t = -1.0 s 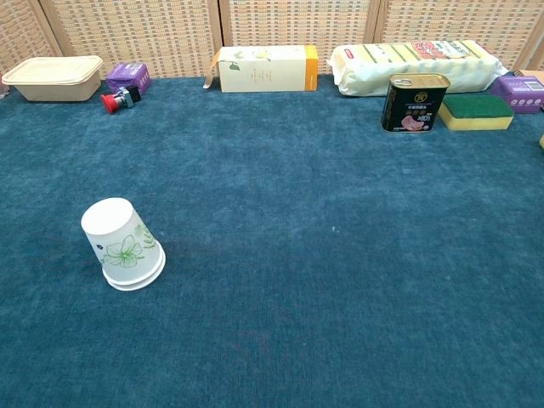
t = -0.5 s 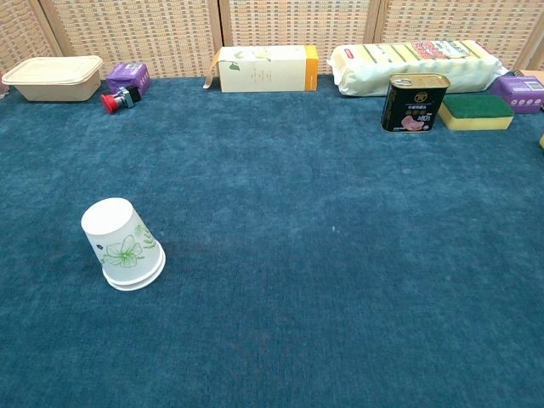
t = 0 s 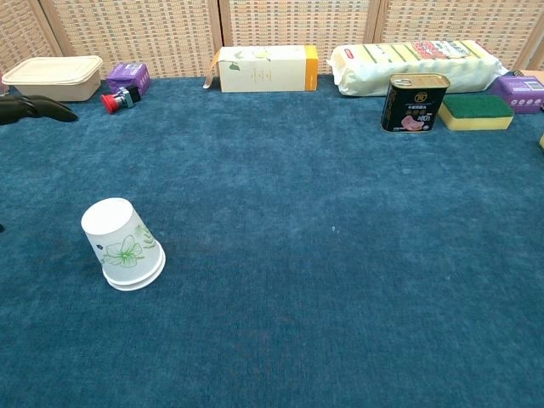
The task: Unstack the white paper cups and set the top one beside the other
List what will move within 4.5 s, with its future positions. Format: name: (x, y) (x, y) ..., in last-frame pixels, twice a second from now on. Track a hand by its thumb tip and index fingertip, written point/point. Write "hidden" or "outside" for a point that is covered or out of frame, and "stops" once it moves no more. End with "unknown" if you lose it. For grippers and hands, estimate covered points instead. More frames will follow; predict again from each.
white paper cup with green flower: (122, 241) (122, 241) (122, 241) (122, 241) (114, 215) (52, 119) (50, 172) (85, 222) (96, 225) (101, 232)
white paper cup with fern and blue flower: (125, 247) (125, 247) (125, 247) (125, 247) (129, 243) (129, 243) (132, 244) (142, 247) (156, 252) (156, 252)
five-fingered robot hand: (3, 228)/(76, 119) (61, 241)/(127, 169) (84, 242)/(136, 186) (92, 241)/(128, 202) (81, 213)/(117, 174) (0, 116)/(37, 66) (19, 171)/(42, 128) (59, 219)/(89, 183) (67, 220)/(100, 172) (55, 212)/(104, 116)

